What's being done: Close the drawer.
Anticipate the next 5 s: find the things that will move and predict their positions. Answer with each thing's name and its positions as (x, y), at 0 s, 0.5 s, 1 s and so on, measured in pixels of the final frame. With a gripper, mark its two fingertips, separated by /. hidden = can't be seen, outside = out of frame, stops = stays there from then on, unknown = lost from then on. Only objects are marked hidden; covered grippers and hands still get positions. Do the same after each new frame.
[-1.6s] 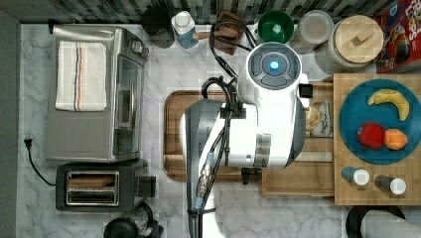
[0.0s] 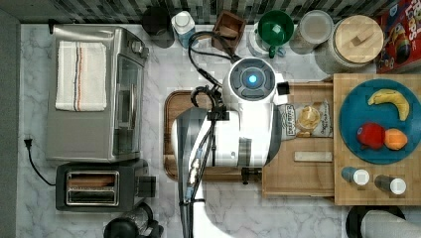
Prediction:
wooden drawer with black handle: (297, 139) (297, 139) (297, 139) (297, 139) (303, 139) (309, 139) (322, 139) (344, 139) (357, 139) stops
bag of potato chips: (303, 120) (303, 120) (303, 120) (303, 120) (309, 120) (315, 120) (327, 120) (345, 120) hidden hidden hidden
pale wooden block: (313, 156) (313, 156) (313, 156) (313, 156) (319, 156) (325, 156) (328, 156) hidden hidden hidden hidden
gripper: (250, 117)/(223, 100) (226, 126)/(212, 121) (209, 140)/(204, 139) (220, 138)/(215, 137) (249, 135)/(244, 135) (255, 133)/(250, 134) (267, 133)/(262, 134) (295, 129)/(289, 129) (312, 130)/(307, 131) stops

